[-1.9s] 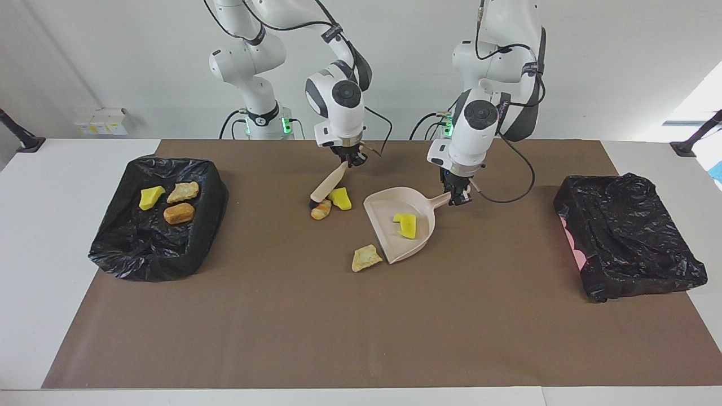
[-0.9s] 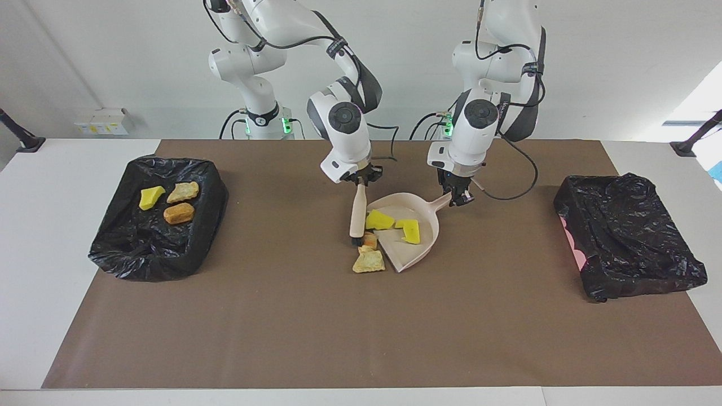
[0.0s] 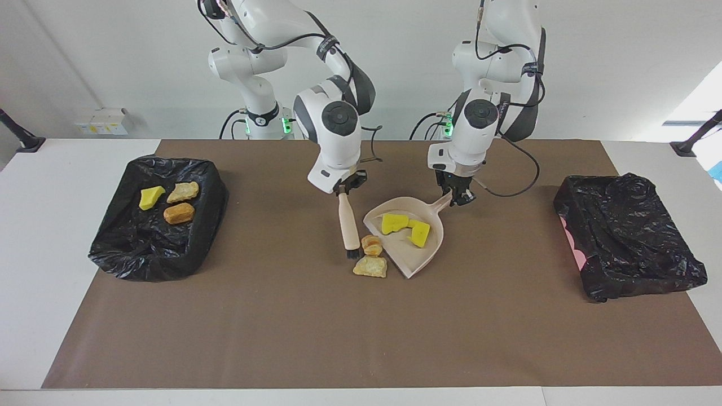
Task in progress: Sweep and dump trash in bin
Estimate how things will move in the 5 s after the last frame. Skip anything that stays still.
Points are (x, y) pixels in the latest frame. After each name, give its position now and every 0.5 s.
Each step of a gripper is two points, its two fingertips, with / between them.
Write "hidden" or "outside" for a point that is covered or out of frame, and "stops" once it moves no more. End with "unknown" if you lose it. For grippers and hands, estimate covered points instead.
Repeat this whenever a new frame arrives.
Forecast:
beige hand brush: (347, 222) (324, 251) (362, 240) (382, 233) (358, 228) (337, 223) (355, 202) (381, 181) (390, 176) stops
beige dustpan: (406, 232) (407, 235) (408, 235) (408, 235) (410, 236) (423, 242) (483, 238) (548, 228) (612, 212) (662, 203) (673, 201)
yellow sponge piece: (419, 232) (420, 233) (423, 232) (424, 229) (426, 229) (439, 233) (495, 228) (557, 216) (622, 200) (672, 194) (666, 198)
yellow sponge piece: (394, 222) (395, 225) (400, 221) (404, 216) (406, 217) (417, 223) (467, 222) (528, 211) (592, 193) (641, 184) (642, 184)
golden croissant piece: (371, 245) (374, 246) (393, 241) (403, 234) (403, 235) (415, 242) (472, 242) (534, 231) (594, 212) (635, 204) (609, 211)
pale bread piece: (370, 267) (372, 267) (396, 264) (413, 257) (419, 255) (435, 261) (502, 257) (569, 246) (629, 229) (668, 221) (648, 225)
robot's left gripper: (445, 199)/(452, 205) (445, 199)/(452, 205) (445, 199)/(452, 205) (445, 199)/(452, 205) (445, 199)/(452, 205) (450, 201)/(458, 207) (499, 189)/(510, 194) (556, 174)/(568, 178) (634, 162)/(647, 167) (711, 154)/outside outside
robot's right gripper: (336, 195)/(344, 194) (307, 224)/(315, 222) (342, 226)/(350, 223) (361, 208)/(367, 204) (338, 202)/(345, 199) (314, 193)/(322, 191) (341, 173)/(348, 172) (376, 153)/(384, 153) (383, 153)/(391, 153) stops

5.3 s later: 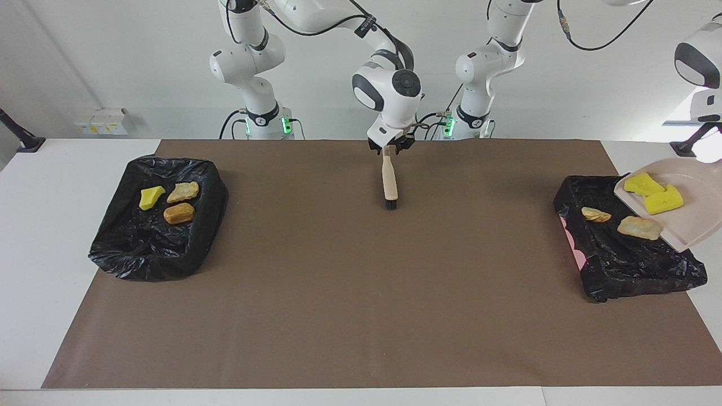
beige dustpan: (679, 201) (688, 205) (692, 210) (660, 229) (596, 240) (515, 246) (447, 253) (400, 266) (363, 275) stops
yellow sponge piece: (663, 200) (647, 216) (636, 231) hidden hidden (635, 231) stops
yellow sponge piece: (642, 184) (639, 194) (628, 204) stops
golden croissant piece: (596, 214) (610, 255) (610, 256) (610, 256) hidden (610, 256) stops
pale bread piece: (639, 228) (598, 218) (598, 218) (598, 218) hidden (598, 218) stops
robot's left gripper: outside outside outside outside (643, 184)/(657, 191) (537, 186)/(549, 191) (450, 193)/(462, 196) (388, 216)/(399, 217) (362, 225)/(373, 226) (356, 226)/(367, 227) (360, 218)/(391, 220)
robot's right gripper: (379, 153)/(396, 153) (370, 156)/(399, 156) (324, 171)/(357, 170) (261, 189)/(298, 189) (201, 194)/(241, 194) (183, 186)/(225, 187) (178, 190)/(220, 192) (171, 190)/(213, 192) (164, 185)/(205, 187) (145, 177)/(187, 178) (155, 168)/(195, 169)

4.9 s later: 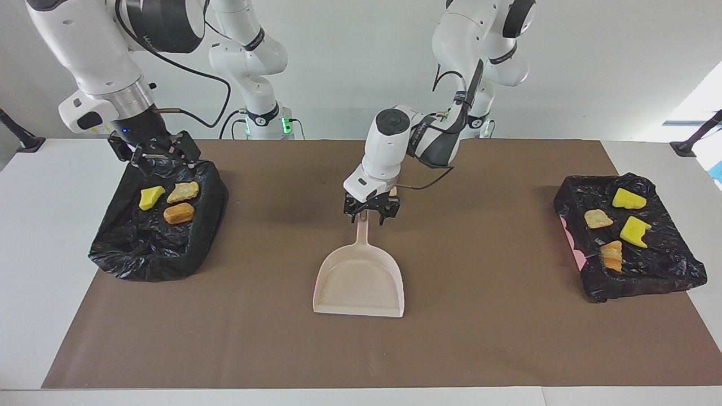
robot's left gripper: (355, 221)/(379, 223) (395, 220)/(427, 218) (457, 212)/(490, 210) (508, 201)/(542, 201) (538, 186)/(575, 186) (551, 156)/(591, 155) (555, 147)/(596, 147) (556, 140)/(598, 140) (546, 135)/(588, 136) (553, 136)/(593, 135) (555, 136)/(595, 134)
robot's right gripper: (151, 173)/(192, 174) (150, 157)/(193, 156) stops

